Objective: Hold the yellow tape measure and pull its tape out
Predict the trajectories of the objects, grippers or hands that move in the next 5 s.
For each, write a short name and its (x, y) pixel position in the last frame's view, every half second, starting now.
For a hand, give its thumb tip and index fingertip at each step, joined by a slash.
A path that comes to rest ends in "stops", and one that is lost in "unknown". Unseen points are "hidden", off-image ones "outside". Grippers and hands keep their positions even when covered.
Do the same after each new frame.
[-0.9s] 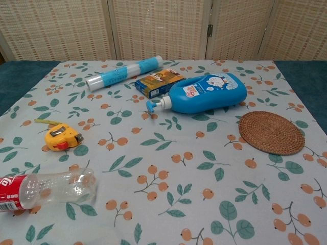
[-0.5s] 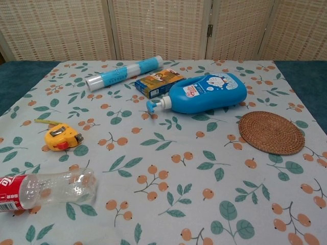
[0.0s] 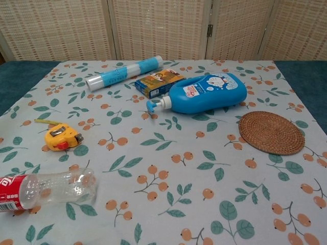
yellow tape measure: (63, 137) (63, 137) (63, 137) (63, 137) (61, 140) (61, 141) (61, 141) (61, 141) (61, 140) (69, 131) (91, 109)
left robot hand: outside (11, 114)/(42, 77) (49, 140)/(84, 115) (46, 143)/(80, 122) (33, 148)/(66, 126) (37, 153)/(71, 128) (41, 156)/(71, 128) (46, 154)/(72, 129) (49, 153)/(72, 129) (60, 145)/(78, 119) (84, 126)/(97, 95)

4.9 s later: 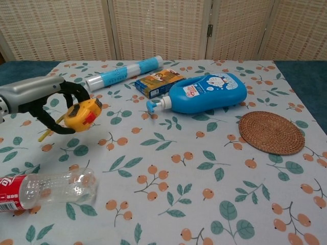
yellow tape measure: (82, 115) (125, 86) (157, 88) (163, 88) (167, 88) (166, 92) (166, 94) (165, 96) (153, 99) (128, 102) (101, 101)
left robot hand: (75, 131)/(89, 102) (118, 106)/(131, 69) (149, 109)/(165, 70) (155, 108)/(170, 70) (159, 109)/(175, 71) (158, 112)/(174, 75) (157, 113)/(173, 77) (156, 115)/(172, 80) (144, 117)/(159, 83) (120, 120)/(134, 89) (92, 117)/(107, 89)
right robot hand: outside (268, 64)/(255, 48) (208, 72)/(200, 61) (199, 76)/(192, 65) (191, 80)/(186, 70) (190, 83)/(187, 75) (191, 87)/(194, 80) (194, 89)/(208, 83) (197, 83)/(211, 77) (220, 69)/(236, 63) (271, 39)/(293, 27)

